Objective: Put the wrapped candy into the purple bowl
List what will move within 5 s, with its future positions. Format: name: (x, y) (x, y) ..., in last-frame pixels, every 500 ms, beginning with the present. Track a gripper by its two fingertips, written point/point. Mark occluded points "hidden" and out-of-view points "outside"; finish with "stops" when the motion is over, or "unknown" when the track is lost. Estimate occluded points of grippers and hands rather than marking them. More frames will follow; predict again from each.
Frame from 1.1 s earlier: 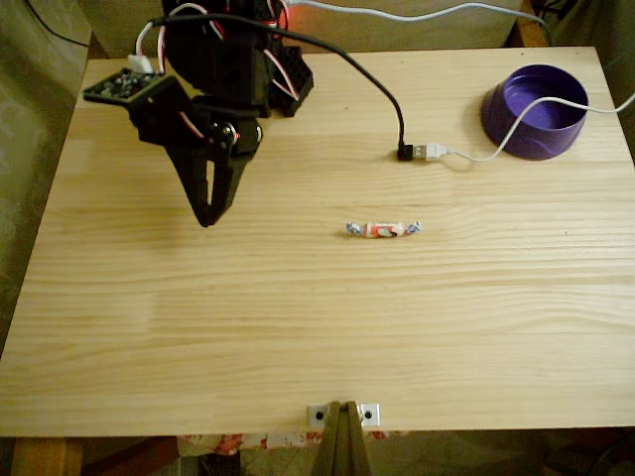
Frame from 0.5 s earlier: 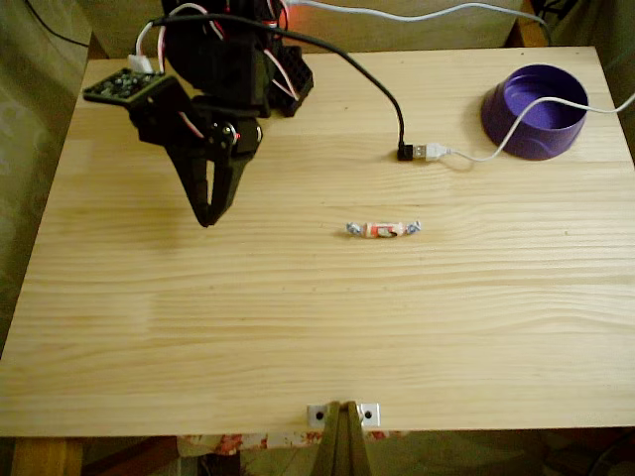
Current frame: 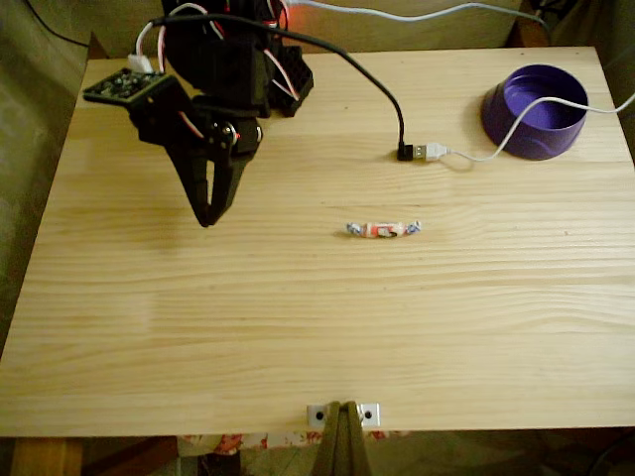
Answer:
gripper: (227, 232)/(227, 232) (224, 232)/(223, 232) (228, 232)/(227, 232) (251, 230)/(251, 230) (325, 218)/(325, 218) (354, 213)/(354, 214) (373, 218)/(373, 245) (388, 227)/(388, 257) (380, 226)/(379, 255) (378, 228)/(377, 256) (381, 229)/(380, 240)

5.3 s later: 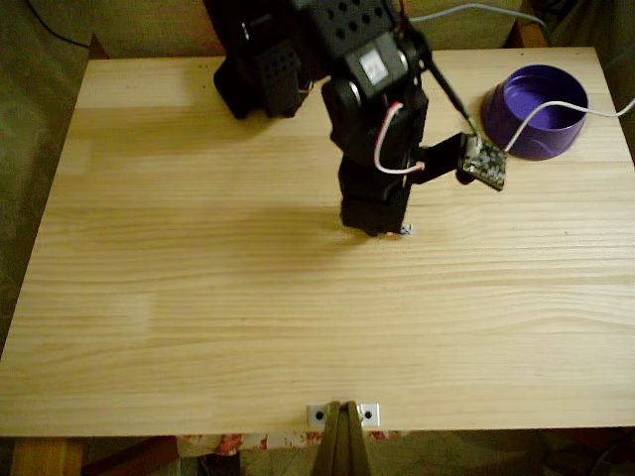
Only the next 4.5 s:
wrapped candy: (376, 228) (479, 122) (543, 64) (550, 76) (555, 86) hidden hidden hidden (539, 111) (539, 111)
gripper: (374, 222)/(373, 233) (479, 143)/(474, 156) (539, 62)/(540, 73) (546, 80)/(548, 91) (555, 88)/(558, 99) (563, 93)/(565, 103) (537, 184)/(537, 185) (215, 263)/(214, 263) (234, 228)/(234, 228) (222, 228)/(222, 228)

